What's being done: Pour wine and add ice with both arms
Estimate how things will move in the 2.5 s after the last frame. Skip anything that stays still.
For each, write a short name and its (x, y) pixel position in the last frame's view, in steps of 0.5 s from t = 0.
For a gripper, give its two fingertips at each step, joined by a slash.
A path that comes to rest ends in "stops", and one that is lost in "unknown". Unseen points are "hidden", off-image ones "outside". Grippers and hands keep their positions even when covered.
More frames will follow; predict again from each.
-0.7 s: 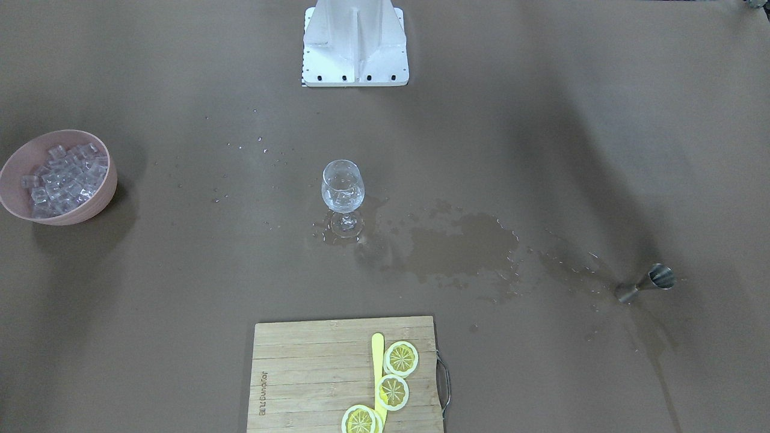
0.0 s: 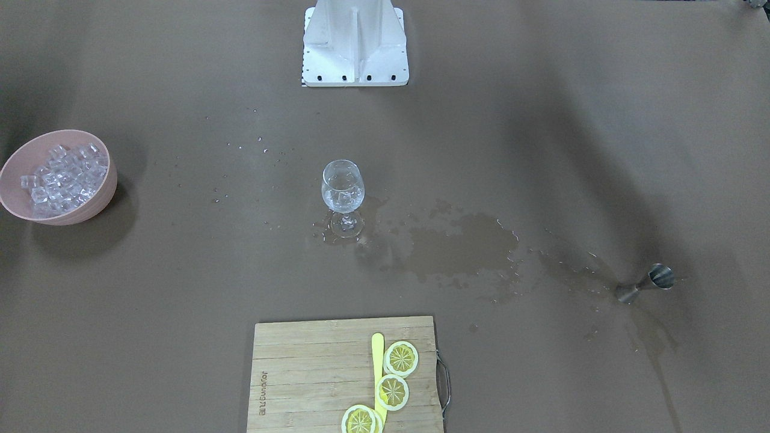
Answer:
robot's left gripper: outside outside outside/(752, 151) outside/(750, 148) outside/(754, 147) outside/(761, 140)

